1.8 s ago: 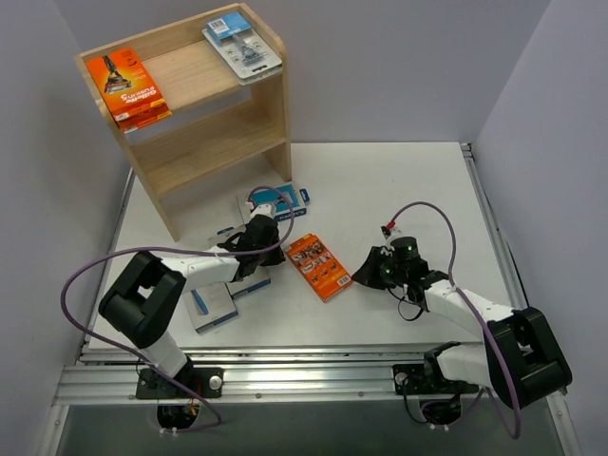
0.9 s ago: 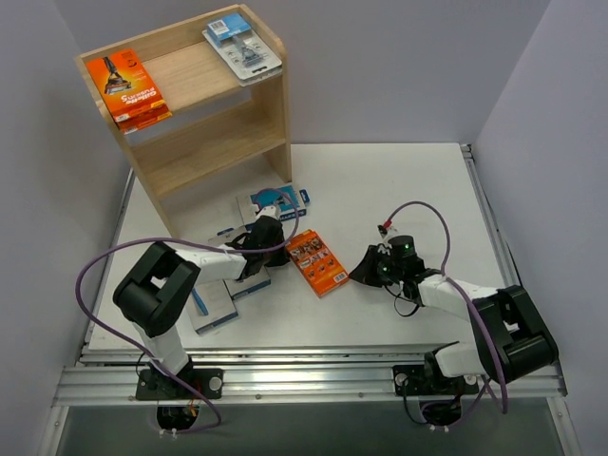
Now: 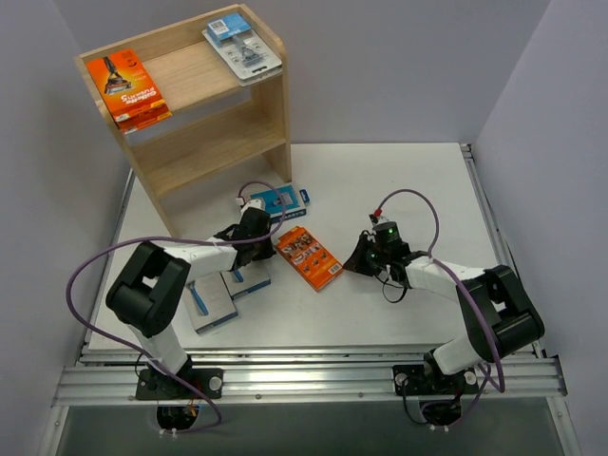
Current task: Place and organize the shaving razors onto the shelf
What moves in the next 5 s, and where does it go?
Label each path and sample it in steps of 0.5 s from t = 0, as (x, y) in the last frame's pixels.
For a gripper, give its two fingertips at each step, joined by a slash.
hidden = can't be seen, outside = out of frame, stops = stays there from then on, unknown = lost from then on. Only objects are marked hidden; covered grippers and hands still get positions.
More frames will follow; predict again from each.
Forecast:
robot's left gripper: (270, 250)/(270, 250) (278, 245)/(278, 245) (331, 208)/(331, 208) (298, 236)/(298, 236) (284, 245)/(284, 245) (249, 221)/(249, 221) (235, 231)/(235, 231) (228, 234)/(236, 235) (218, 231)/(232, 232) stops
robot's right gripper: (345, 267)/(347, 268) (345, 267)/(347, 268) (343, 267)/(344, 267) (340, 264)/(342, 265) (338, 263)/(343, 264) (339, 264)/(349, 265) (359, 287)/(369, 287) (321, 244)/(356, 245) (288, 244)/(315, 230) (283, 257)/(307, 237) (284, 257)/(308, 246)

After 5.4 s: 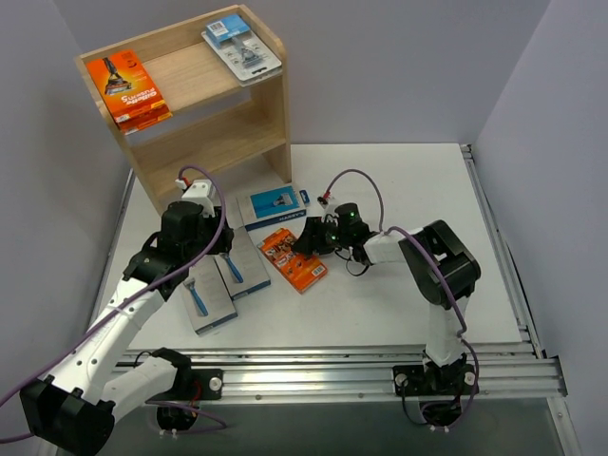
orange Gillette razor box: (293, 260) (293, 272) (297, 287) (300, 294) (299, 294) (294, 295) (290, 295) (291, 293) (291, 292) (305, 279) (309, 262)
grey pack with blue razor: (206, 295) (206, 295) (205, 295) (202, 294) (201, 294) (197, 294) stops
robot's left gripper: (217, 232)/(232, 232) (250, 253)/(253, 253) (275, 298)/(278, 298) (282, 311)/(282, 311) (286, 297)/(286, 297) (294, 279)/(294, 279) (271, 310)/(271, 310) (276, 308)/(276, 308) (275, 302)/(275, 302) (291, 289)/(291, 289) (297, 257)/(297, 257)
robot's right gripper: (294, 252)/(305, 251) (304, 261)/(306, 261) (309, 277)/(310, 277) (312, 284)/(313, 284) (311, 284)/(313, 284) (305, 287)/(307, 287) (304, 288)/(305, 288) (304, 284)/(306, 285) (302, 284)/(305, 285) (306, 272)/(314, 274) (312, 262)/(322, 267)

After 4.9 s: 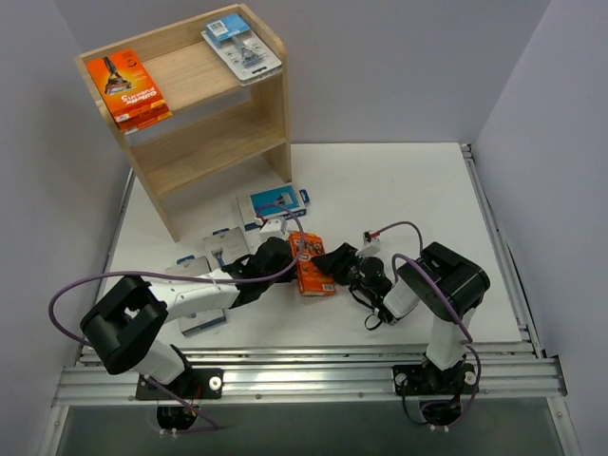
orange Gillette razor box: (312, 264) (291, 245) (292, 245) (291, 245) (291, 244) (291, 245) (291, 245) (289, 252) (286, 262) (283, 269) (278, 263)
robot's left gripper: (297, 265)/(297, 265) (352, 222)/(352, 222) (339, 224)/(339, 224) (293, 217)/(296, 217) (261, 232)/(266, 231) (254, 237)/(256, 237) (254, 242)/(256, 241) (256, 238)/(257, 238) (261, 238)/(261, 238) (263, 240)/(263, 240) (261, 246)/(270, 245)
robot's right gripper: (312, 262)/(322, 267) (279, 312)/(287, 325) (286, 310)/(294, 323) (289, 244)/(312, 247) (324, 235)/(349, 235) (317, 227)/(335, 226) (311, 236)/(323, 236) (315, 250)/(322, 249) (311, 275)/(315, 275) (308, 284)/(309, 284) (305, 274)/(306, 275)

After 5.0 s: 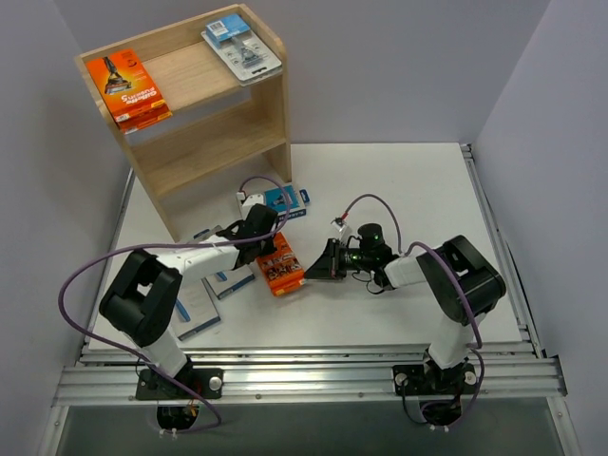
orange Gillette razor box: (278, 263) (276, 260) (275, 260) (275, 259) (271, 250) (257, 222) (246, 178) (240, 131) (223, 84) (184, 40) (179, 40)
robot's left gripper: (263, 245)/(269, 244) (249, 212)/(270, 215) (283, 260)/(297, 280) (281, 275)/(295, 297) (274, 269)/(278, 275) (263, 250)/(263, 250) (233, 242)/(233, 242) (248, 227)/(248, 227) (212, 111)/(212, 111) (192, 66)/(192, 66) (204, 66)/(204, 66)
robot's right gripper: (305, 275)/(306, 275) (304, 269)/(305, 270) (302, 265)/(303, 265) (302, 264)/(302, 264) (301, 262)/(301, 262) (312, 246)/(315, 249) (315, 248)/(318, 251) (319, 262)/(322, 263) (320, 270)/(324, 272) (319, 274)/(323, 275) (321, 278)/(325, 279)

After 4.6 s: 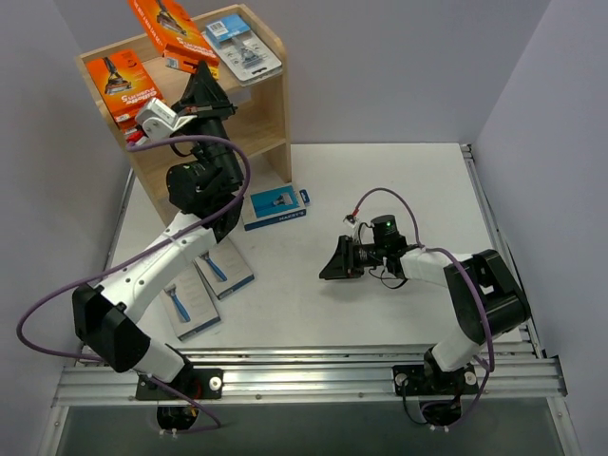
orange Gillette razor box: (174, 28) (180, 44) (197, 62) (194, 72) (190, 79) (190, 78) (197, 88) stops
robot's left gripper: (197, 63)/(197, 63) (203, 70)/(203, 70) (216, 86)/(216, 86) (212, 94)/(213, 91) (205, 106)/(218, 85) (208, 100)/(226, 79) (217, 120)/(240, 100) (195, 145)/(224, 129) (147, 207)/(173, 199) (189, 232)/(198, 231) (189, 235)/(212, 234)
robot's right gripper: (320, 276)/(324, 277) (320, 280)/(325, 281) (320, 283)/(324, 284) (319, 284)/(324, 285) (319, 284)/(325, 285) (320, 285)/(327, 286) (319, 282)/(329, 283) (308, 226)/(327, 230) (290, 133)/(295, 140) (237, 108)/(242, 115) (226, 113)/(231, 119)

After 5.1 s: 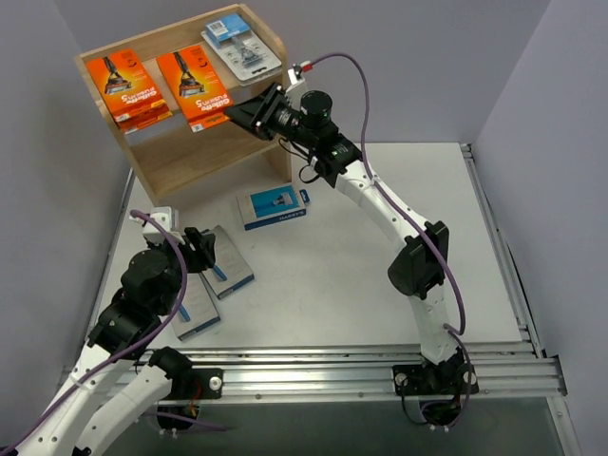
orange Gillette razor box: (196, 87) (191, 81) (189, 81) stops
robot's left gripper: (191, 235)/(213, 234) (191, 236)/(214, 236) (193, 237)/(216, 237) (194, 238)/(217, 238) (194, 238)/(217, 238) (190, 233)/(222, 236) (215, 187)/(240, 180) (240, 110)/(275, 113) (278, 135)/(287, 158) (256, 97)/(258, 120) (228, 90)/(231, 106)
robot's right gripper: (224, 112)/(227, 117) (221, 103)/(222, 104) (215, 98)/(216, 99) (213, 96)/(213, 98) (208, 91)/(216, 112) (245, 107)/(252, 127) (332, 163)/(341, 176) (347, 195)/(357, 206) (342, 207)/(355, 218) (342, 216)/(358, 228) (333, 212)/(351, 224)

